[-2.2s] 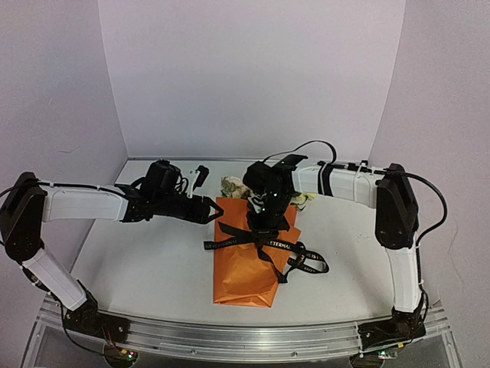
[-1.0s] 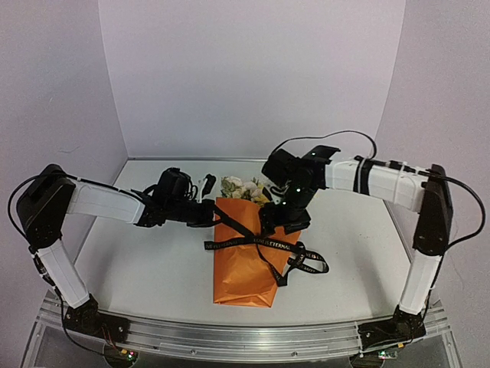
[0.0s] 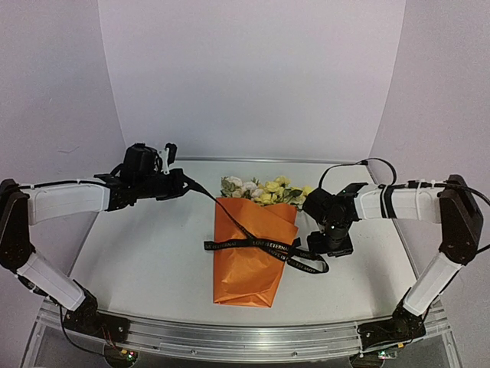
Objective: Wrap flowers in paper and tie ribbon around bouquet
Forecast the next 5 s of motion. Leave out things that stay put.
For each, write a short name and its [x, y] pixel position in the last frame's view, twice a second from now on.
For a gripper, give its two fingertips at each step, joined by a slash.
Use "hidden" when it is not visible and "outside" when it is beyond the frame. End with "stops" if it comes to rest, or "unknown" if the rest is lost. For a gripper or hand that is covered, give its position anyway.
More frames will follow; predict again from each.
black printed ribbon: [261, 243] [256, 241] [253, 239] [251, 237] [252, 237] [254, 240] stops
left gripper: [192, 186]/[191, 183] [173, 191]/[172, 189] [161, 195]/[160, 192] [149, 208]/[148, 206] [138, 226]/[138, 224] [122, 245]/[136, 228] [139, 252]/[163, 216] [165, 249]/[185, 214] [179, 247]/[195, 219] [193, 245]/[205, 224] [199, 242]/[208, 226]
right gripper: [312, 255]/[334, 257] [318, 269]/[337, 267] [326, 265]/[334, 264] [336, 255]/[340, 255] [347, 245]/[351, 245] [350, 242]/[369, 243] [339, 248]/[363, 253] [326, 248]/[350, 260] [316, 244]/[339, 260] [307, 239]/[328, 261] [301, 240]/[318, 259]

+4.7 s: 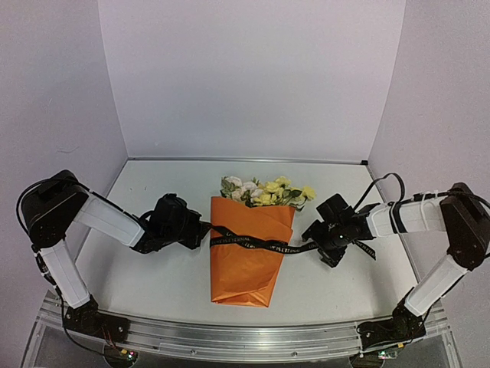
bouquet in orange paper: [252, 238] [252, 238] [252, 238] [252, 238] [250, 232] [248, 227] [247, 224] [247, 223] [247, 208] [246, 234] [247, 237]
black printed ribbon: [256, 243] [255, 243] [255, 243] [255, 242] [250, 239] [245, 240] [243, 240] [243, 237] [245, 213] [242, 249] [249, 256]
left gripper: [198, 245]/[209, 226] [200, 240]/[208, 226] [202, 235]/[206, 226] [204, 230]/[205, 226] [167, 235]/[168, 232] [146, 230]/[147, 228] [134, 223]/[135, 221] [132, 219]/[133, 217] [126, 190]/[126, 187] [131, 237]/[131, 235] [113, 240]/[122, 224]
right gripper: [303, 238]/[323, 261] [300, 241]/[315, 258] [297, 244]/[306, 255] [294, 247]/[298, 252] [314, 239]/[317, 243] [339, 245]/[341, 247] [359, 251]/[361, 253] [363, 246]/[366, 248] [368, 228]/[371, 231] [362, 255]/[365, 257] [371, 243]/[380, 268]

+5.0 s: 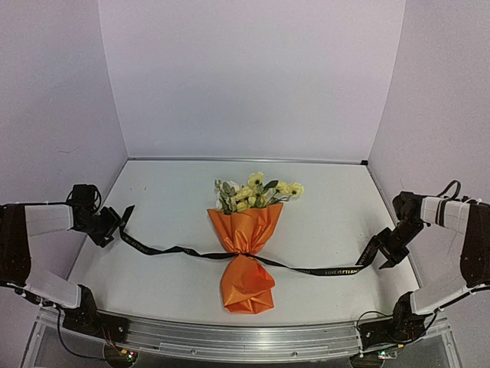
black printed ribbon: [249, 256] [249, 256] [249, 256] [249, 256] [249, 256] [249, 256] [256, 258] [264, 259] [268, 260] stops
left gripper: [113, 240]/[122, 224] [169, 215]/[173, 209] [175, 239]/[190, 233] [182, 258]/[196, 252] [188, 260]/[196, 256] [193, 258]/[195, 255] [219, 255]/[222, 252] [246, 251]/[248, 248] [255, 247]/[257, 244] [263, 246]/[265, 244] [269, 250]/[271, 249]
right gripper: [371, 243]/[380, 268] [352, 239]/[373, 251] [330, 235]/[353, 242] [328, 239]/[351, 244] [328, 242]/[350, 247] [328, 245]/[350, 249] [341, 248]/[365, 253] [355, 251]/[381, 256] [357, 252]/[380, 264] [357, 256]/[374, 265] [356, 251]/[359, 253]

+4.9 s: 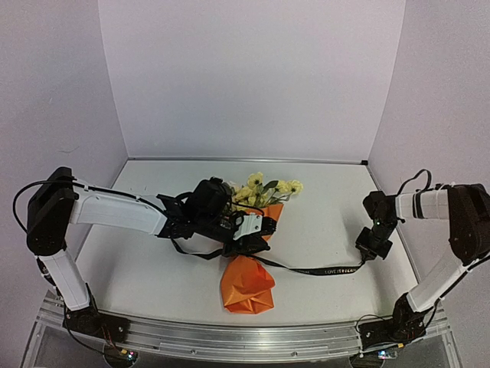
black printed ribbon: [270, 260] [263, 253] [256, 247] [253, 247] [252, 249] [250, 250] [249, 251] [249, 251] [248, 251] [246, 251] [242, 249]
left gripper: [268, 249]/[270, 248] [272, 256]/[274, 254] [276, 262]/[279, 260] [271, 260]/[278, 256] [263, 256]/[276, 248] [261, 228]/[265, 212] [258, 204]/[251, 182] [255, 203]/[254, 184] [257, 203]/[259, 192] [245, 203]/[247, 199] [229, 202]/[232, 198]
right gripper: [362, 258]/[365, 260] [329, 223]/[332, 225] [296, 187]/[299, 189] [287, 183]/[290, 185] [283, 186]/[286, 188] [271, 187]/[274, 190] [262, 188]/[265, 191] [260, 193]/[262, 196] [258, 195]/[263, 202] [275, 221]/[283, 232] [281, 253]/[287, 265]

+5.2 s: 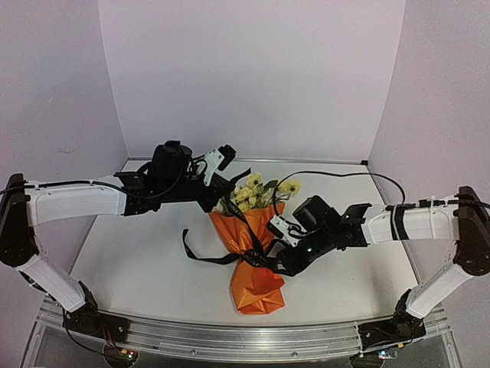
black printed ribbon: [241, 248] [240, 248] [236, 245] [244, 254] stops
left gripper: [225, 199]/[228, 195] [223, 199]/[226, 195] [214, 200]/[217, 196] [250, 250]/[253, 247] [254, 239]/[253, 231] [257, 229]/[254, 216] [260, 222]/[254, 206] [259, 234]/[255, 218] [258, 241]/[257, 228] [258, 238]/[258, 235] [251, 233]/[252, 230]
right gripper: [272, 261]/[277, 271] [270, 265]/[273, 268] [273, 256]/[275, 259] [269, 233]/[271, 235] [270, 234]/[273, 236] [272, 235]/[274, 238] [273, 236]/[275, 239] [269, 239]/[272, 243] [267, 241]/[269, 244] [265, 240]/[268, 244] [262, 255]/[270, 262]

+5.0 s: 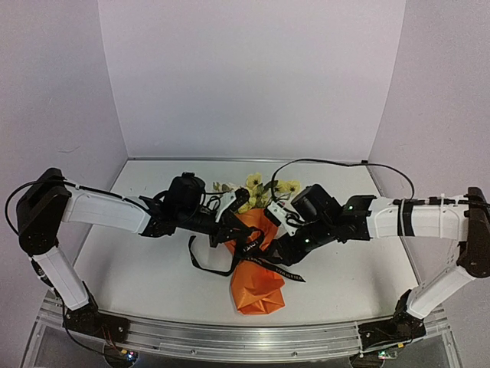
black printed ribbon: [247, 256] [247, 255] [246, 256] [250, 258] [254, 260] [258, 261] [260, 261] stops
left gripper: [251, 233]/[252, 230] [246, 229]/[247, 226] [244, 228]/[246, 225] [244, 227]/[245, 224] [243, 227]/[245, 223] [242, 226]/[243, 222] [241, 226]/[243, 222] [242, 227]/[243, 223] [242, 228]/[243, 224] [241, 228]/[243, 224] [245, 243]/[246, 240]
right gripper: [263, 254]/[271, 261] [254, 265]/[260, 270] [256, 261]/[260, 265] [270, 270]/[273, 273] [284, 279]/[286, 282] [298, 285]/[300, 288] [305, 285]/[309, 289] [291, 281]/[298, 290] [283, 275]/[290, 283] [276, 269]/[282, 276] [278, 266]/[285, 274]

